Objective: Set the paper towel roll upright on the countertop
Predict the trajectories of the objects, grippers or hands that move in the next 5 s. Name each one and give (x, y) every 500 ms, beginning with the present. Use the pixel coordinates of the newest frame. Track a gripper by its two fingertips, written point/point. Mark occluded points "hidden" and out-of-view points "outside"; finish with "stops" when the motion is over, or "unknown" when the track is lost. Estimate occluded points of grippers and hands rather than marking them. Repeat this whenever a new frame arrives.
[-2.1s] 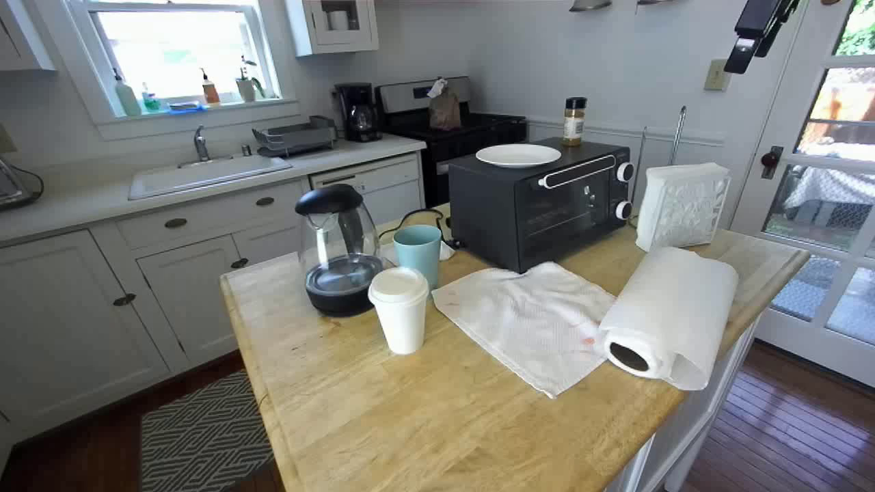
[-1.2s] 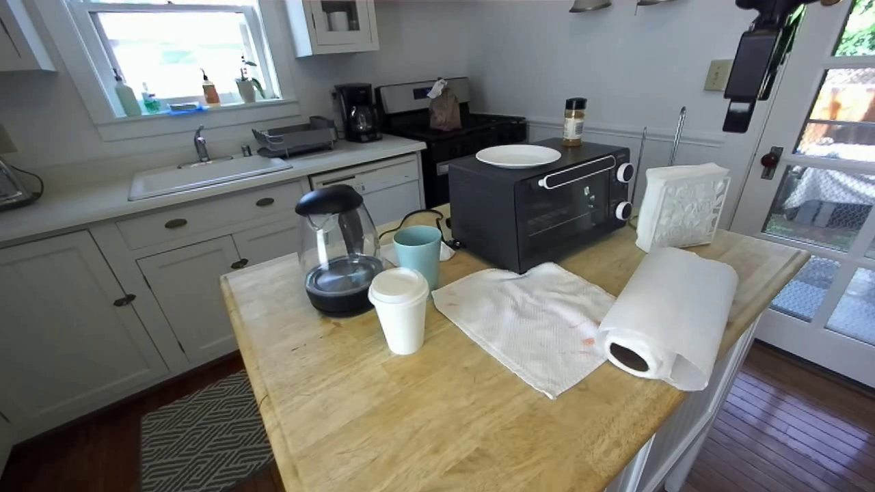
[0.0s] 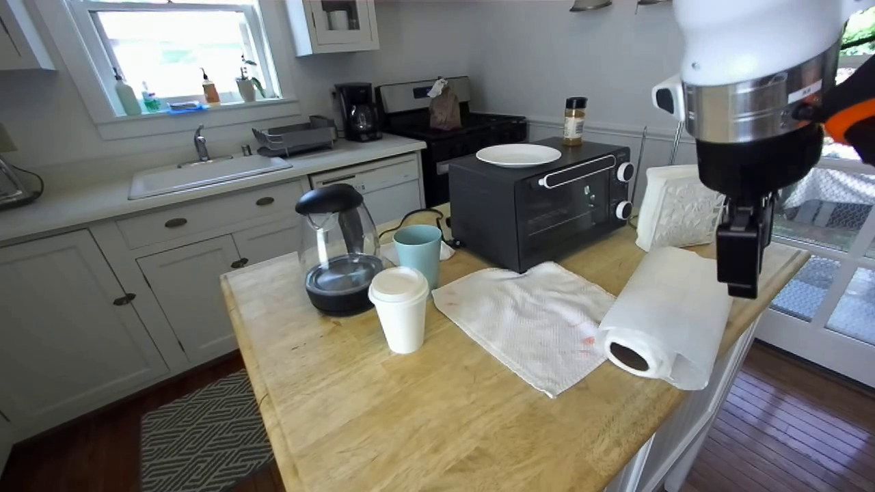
white cloth with pink stains: (532, 320) (532, 320) (532, 320) (532, 320) (533, 320) (536, 320) (538, 320) (548, 320) stops
gripper: (759, 237)/(745, 293) (747, 282)/(733, 346) (726, 295)/(710, 359) (691, 292)/(673, 354) (654, 297)/(638, 359) (651, 301)/(639, 349) (668, 289)/(656, 349) (672, 309)/(666, 343) (673, 299)/(663, 360) (674, 300)/(664, 362) (673, 292)/(663, 352)

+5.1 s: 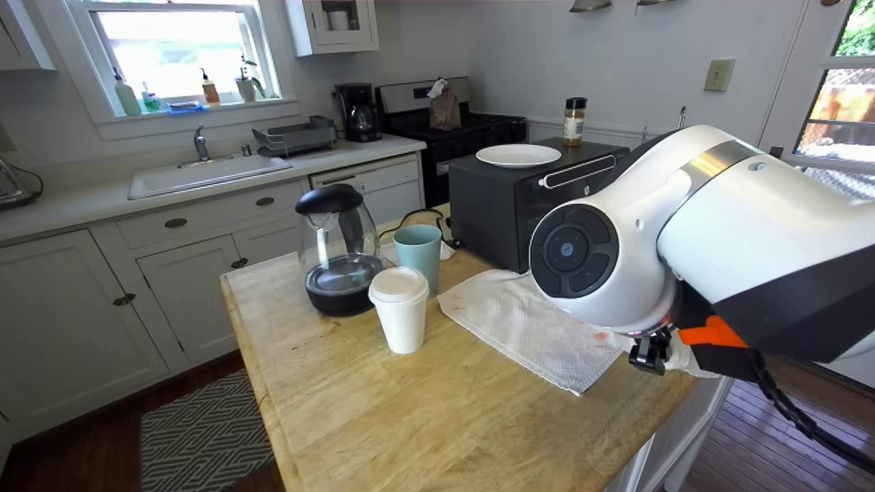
white paper towel roll: (681, 309) (682, 307) (683, 305) (683, 304) (684, 303) (685, 301) (691, 301) (697, 301) (700, 300) stops
gripper: (675, 291)/(665, 352) (681, 302)/(676, 341) (683, 298)/(677, 352) (671, 288)/(667, 348) (663, 285)/(662, 345) (662, 282)/(662, 341) (669, 279)/(677, 337) (669, 283)/(685, 340) (670, 280)/(687, 336) (679, 294)/(688, 323) (692, 310)/(693, 313)

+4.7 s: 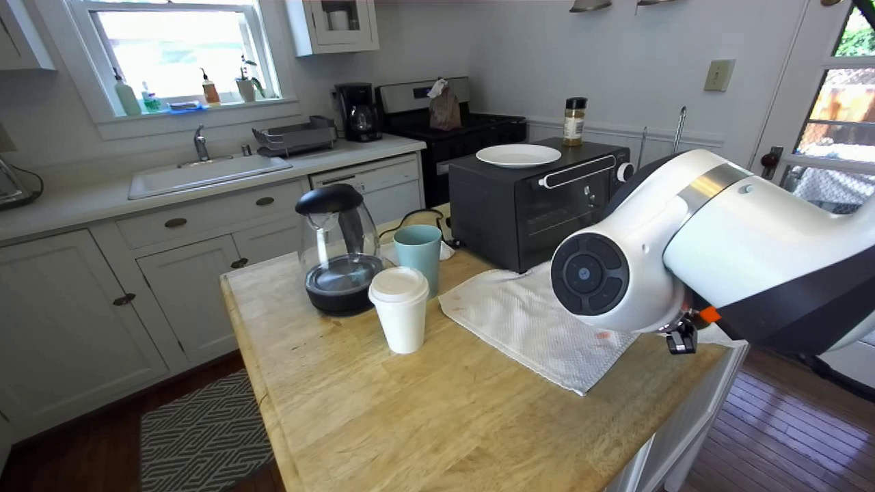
white paper towel roll: (703, 298) (704, 297) (702, 294) (706, 288) (712, 281) (715, 269) (725, 251) (723, 248) (712, 251) stops
gripper: (684, 300)/(689, 318) (693, 311)/(694, 314) (692, 302)/(692, 305) (705, 281)/(705, 283) (713, 263)/(712, 264) (712, 248)/(711, 249) (727, 212)/(726, 213) (732, 197)/(732, 197) (714, 196)/(714, 194) (732, 178)/(731, 177) (723, 171)/(723, 170)

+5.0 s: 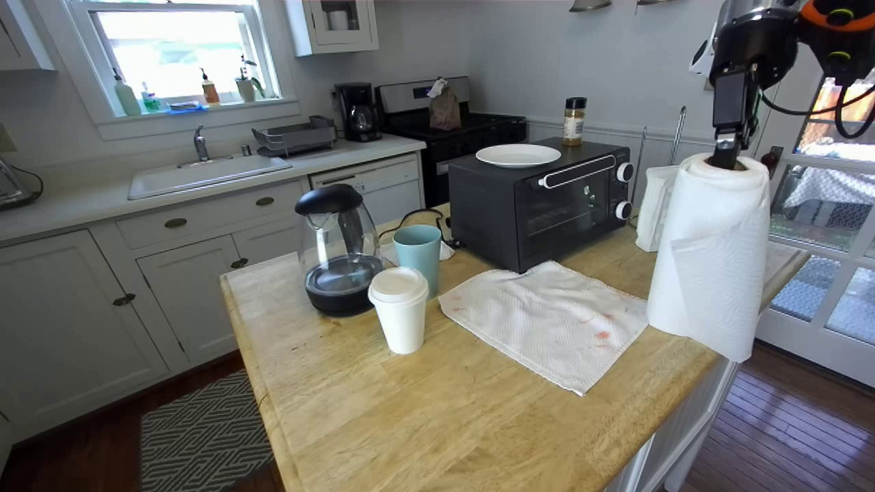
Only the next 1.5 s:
gripper: (723, 171)/(723, 170) (723, 166)/(723, 164) (723, 170)/(719, 155) (717, 149)/(708, 116)

